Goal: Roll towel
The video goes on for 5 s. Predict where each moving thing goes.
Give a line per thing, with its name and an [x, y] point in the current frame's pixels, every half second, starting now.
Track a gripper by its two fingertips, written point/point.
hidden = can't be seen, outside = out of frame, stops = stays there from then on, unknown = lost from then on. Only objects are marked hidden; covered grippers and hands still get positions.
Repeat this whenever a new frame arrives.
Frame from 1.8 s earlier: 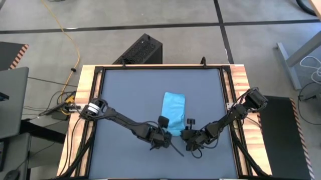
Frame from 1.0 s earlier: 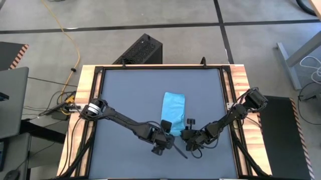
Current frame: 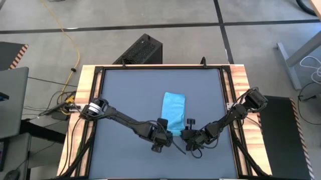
robot's left gripper: [167, 131]/[165, 139] [166, 128]/[164, 136] [165, 125]/[164, 132] [173, 130]/[171, 139] [173, 128]/[172, 137] [176, 132]/[174, 140] [174, 134]/[171, 143] [169, 130]/[168, 138] [173, 135]/[169, 143] [168, 131]/[165, 139] [172, 133]/[169, 141]

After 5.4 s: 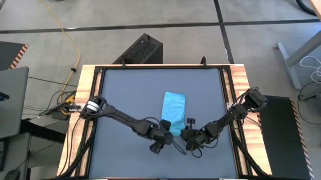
robot's left gripper: [169, 135]/[166, 143] [167, 129]/[165, 137] [167, 129]/[165, 137] [168, 126]/[166, 134] [171, 136]/[168, 144] [167, 132]/[164, 140] [167, 128]/[165, 136] [167, 129]/[165, 133] [164, 132]/[163, 134] [162, 129]/[161, 134] [161, 133]/[161, 133]

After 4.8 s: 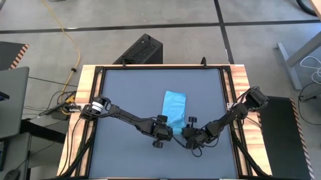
robot's left gripper: [161, 132]/[161, 134] [162, 132]/[162, 134] [163, 130]/[162, 134] [162, 131]/[162, 135] [162, 131]/[162, 135] [162, 129]/[162, 133] [162, 131]/[162, 131] [165, 132]/[165, 132] [166, 131]/[166, 131] [164, 128]/[164, 128] [163, 126]/[163, 128]
robot's right gripper: [181, 133]/[182, 129] [180, 133]/[181, 127] [183, 144]/[182, 137] [178, 137]/[177, 131] [178, 133]/[178, 128] [180, 129]/[180, 124] [181, 129]/[181, 126] [183, 132]/[184, 131] [185, 132]/[185, 131] [183, 127]/[183, 126] [183, 129]/[184, 127]

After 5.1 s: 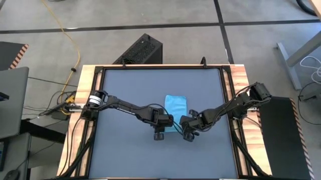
robot's right gripper: [183, 129]/[184, 126] [182, 127]/[184, 121] [183, 126]/[185, 120] [182, 126]/[185, 120] [182, 126]/[184, 120] [183, 126]/[184, 119] [187, 134]/[185, 129] [183, 125]/[183, 120] [183, 134]/[183, 129] [183, 126]/[184, 121] [181, 122]/[182, 117]

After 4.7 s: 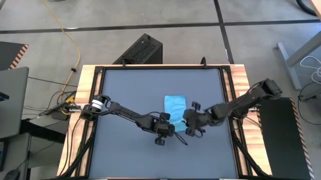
robot's left gripper: [169, 127]/[169, 131] [169, 127]/[168, 131] [169, 127]/[168, 131] [168, 128]/[168, 131] [168, 129]/[167, 132] [167, 130]/[167, 132] [167, 130]/[167, 132] [167, 130]/[167, 132] [167, 130]/[166, 132] [166, 130]/[166, 132] [175, 133]/[174, 135]
robot's right gripper: [181, 122]/[183, 116] [180, 127]/[181, 123] [183, 129]/[184, 125] [184, 131]/[185, 126] [185, 129]/[186, 127] [185, 130]/[186, 128] [187, 131]/[190, 124] [184, 130]/[185, 122] [187, 133]/[187, 125] stops

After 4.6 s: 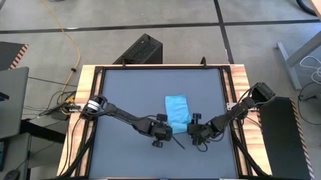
robot's left gripper: [167, 130]/[167, 131] [176, 132]/[175, 134] [178, 131]/[177, 133] [183, 130]/[180, 138] [177, 128]/[174, 136] [175, 125]/[174, 132] [174, 129]/[174, 130] [175, 131]/[175, 131] [179, 134]/[179, 134] [179, 136]/[179, 136] [181, 129]/[181, 129]
robot's right gripper: [187, 133]/[187, 125] [186, 131]/[187, 123] [186, 133]/[187, 126] [186, 133]/[187, 126] [186, 132]/[187, 125] [185, 133]/[186, 125] [185, 132]/[187, 125] [188, 130]/[189, 124] [188, 128]/[188, 123] [194, 135]/[194, 129] [194, 128]/[195, 122]

